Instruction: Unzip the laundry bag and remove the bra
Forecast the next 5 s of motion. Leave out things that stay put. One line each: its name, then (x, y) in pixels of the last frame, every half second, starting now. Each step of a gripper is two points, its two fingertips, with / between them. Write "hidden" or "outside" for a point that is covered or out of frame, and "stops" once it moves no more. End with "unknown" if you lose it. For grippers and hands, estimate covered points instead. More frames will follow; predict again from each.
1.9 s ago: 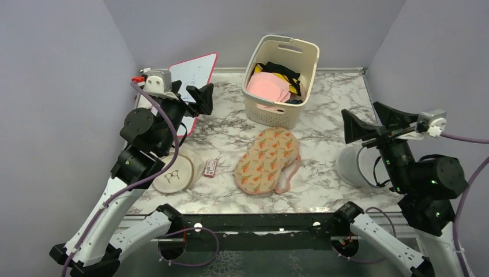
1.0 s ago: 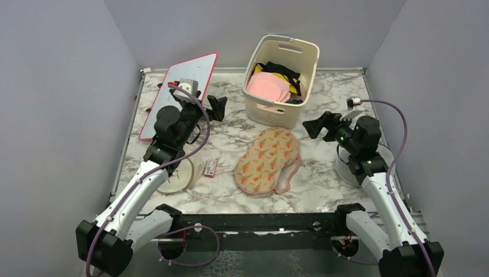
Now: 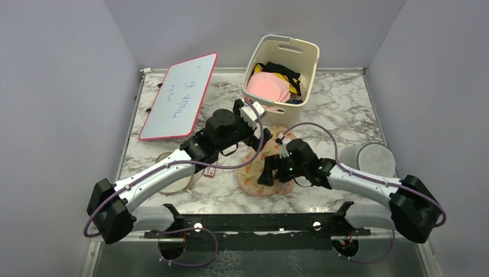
carrot-print mesh laundry bag: (268, 162) (283, 166) (283, 166) (283, 166) (283, 166) (283, 165) (275, 155) (268, 148) (258, 150) (245, 153) (246, 151)
robot's left gripper: (254, 114)/(272, 134) (252, 104)/(271, 126) (258, 157)/(259, 183) (269, 181)/(262, 196) (269, 185)/(265, 191) (273, 185)/(272, 186) (265, 174)/(265, 175) (262, 163)/(263, 165) (267, 165)/(268, 167) (272, 167)/(272, 168) (272, 158)/(273, 160)
robot's right gripper: (258, 181)/(274, 176) (282, 158)/(304, 162) (282, 154)/(304, 155) (290, 147)/(312, 147) (291, 148)/(313, 149) (283, 155)/(305, 153) (277, 154)/(299, 152) (281, 158)/(303, 158) (274, 152)/(294, 156) (268, 135)/(284, 138) (283, 158)/(295, 157)

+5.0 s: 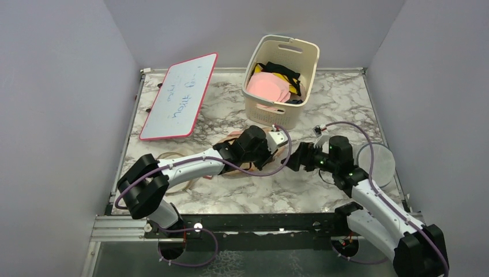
robot's left gripper: (272, 158)/(272, 159) (271, 156)/(272, 157) (271, 154)/(272, 155) (272, 154)/(273, 155) (272, 154)/(273, 155) (272, 154)/(273, 155) (272, 151)/(272, 152) stops
robot's right gripper: (282, 161)/(293, 160) (270, 163)/(278, 158) (270, 157)/(276, 153) (275, 151)/(281, 148) (280, 149)/(286, 147) (275, 158)/(283, 151) (273, 154)/(279, 147) (272, 152)/(278, 145) (270, 152)/(276, 144) (275, 146)/(280, 142) (276, 147)/(280, 144)

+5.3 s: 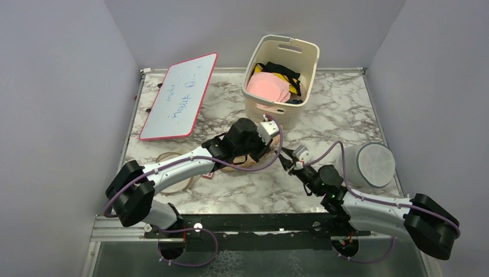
robot's left gripper: (270, 148)/(271, 149) (270, 148)/(271, 149) (269, 149)/(270, 150) (270, 149)/(271, 151) (270, 149)/(270, 150) (269, 149)/(270, 151) (270, 148)/(270, 149) (271, 150)/(271, 152) (270, 154)/(274, 164) (275, 157)/(279, 166) (280, 166)/(281, 170)
robot's right gripper: (275, 150)/(278, 147) (273, 157)/(277, 153) (273, 152)/(276, 148) (271, 152)/(274, 148) (271, 149)/(274, 146) (271, 146)/(272, 145) (275, 142)/(275, 142) (285, 141)/(286, 141) (282, 151)/(283, 151) (285, 165)/(285, 165) (285, 168)/(285, 168)

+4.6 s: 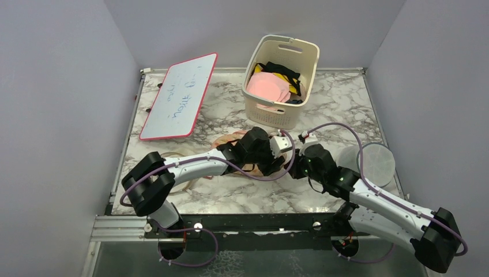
carrot-print mesh laundry bag: (248, 154) (248, 154) (251, 154) (254, 154) (253, 157) (252, 159) (253, 160) (253, 160) (256, 157) (263, 155) (262, 157)
robot's left gripper: (276, 159)/(280, 168) (280, 167)/(281, 170) (280, 170)/(280, 171) (281, 170)/(281, 175) (282, 162)/(285, 181) (280, 162)/(285, 182) (280, 168)/(282, 178) (280, 174)/(280, 175) (280, 176)/(280, 177) (274, 170)/(274, 172) (271, 165)/(272, 187)
robot's right gripper: (285, 166)/(285, 165) (285, 169)/(286, 168) (291, 162)/(292, 162) (295, 154)/(296, 154) (290, 161)/(290, 161) (288, 170)/(289, 170) (287, 171)/(288, 171) (288, 167)/(289, 167) (287, 155)/(288, 155) (293, 158)/(294, 158) (288, 169)/(289, 169)

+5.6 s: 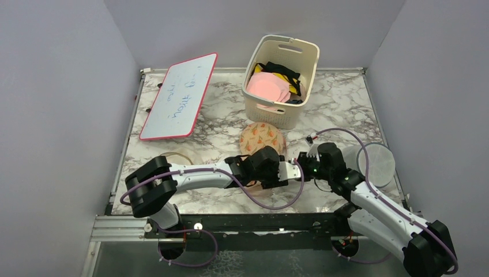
carrot-print mesh laundry bag: (261, 158) (261, 158) (263, 158) (264, 159) (263, 163) (262, 165) (261, 167) (262, 167) (256, 170) (247, 175) (244, 176)
yellow bra: hidden hidden hidden hidden hidden hidden (258, 171) (259, 171) (254, 173) (248, 177) (246, 178)
robot's left gripper: (278, 169)/(279, 181) (274, 174)/(274, 176) (269, 175)/(269, 177) (268, 173)/(268, 181) (274, 174)/(272, 192) (273, 162)/(275, 173) (273, 166)/(273, 168) (269, 166)/(269, 168) (267, 166)/(267, 177) (276, 163)/(278, 178) (276, 169)/(276, 171)
robot's right gripper: (284, 173)/(285, 173) (284, 172)/(284, 172) (286, 159)/(286, 159) (287, 153)/(288, 153) (281, 160)/(281, 160) (278, 165)/(278, 165) (280, 165)/(280, 165) (293, 154)/(293, 155) (290, 151)/(291, 151) (280, 164)/(281, 164) (281, 165)/(281, 165)

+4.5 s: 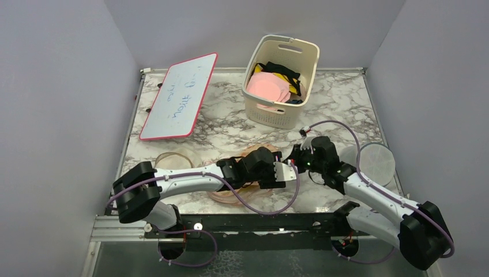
robot's left gripper: (276, 163)/(278, 178) (276, 169)/(276, 171) (276, 168)/(276, 170) (276, 170)/(276, 175) (281, 165)/(283, 183) (284, 158)/(290, 178) (280, 159)/(284, 171) (283, 165)/(283, 167) (283, 169)/(283, 171) (284, 167)/(284, 168) (277, 152)/(278, 154)
robot's right gripper: (280, 164)/(281, 164) (281, 165)/(281, 165) (285, 160)/(285, 160) (286, 150)/(287, 150) (286, 155)/(287, 155) (284, 159)/(284, 159) (283, 161)/(283, 161) (284, 160)/(285, 160) (275, 154)/(275, 154) (278, 150)/(283, 149) (282, 156)/(299, 156)

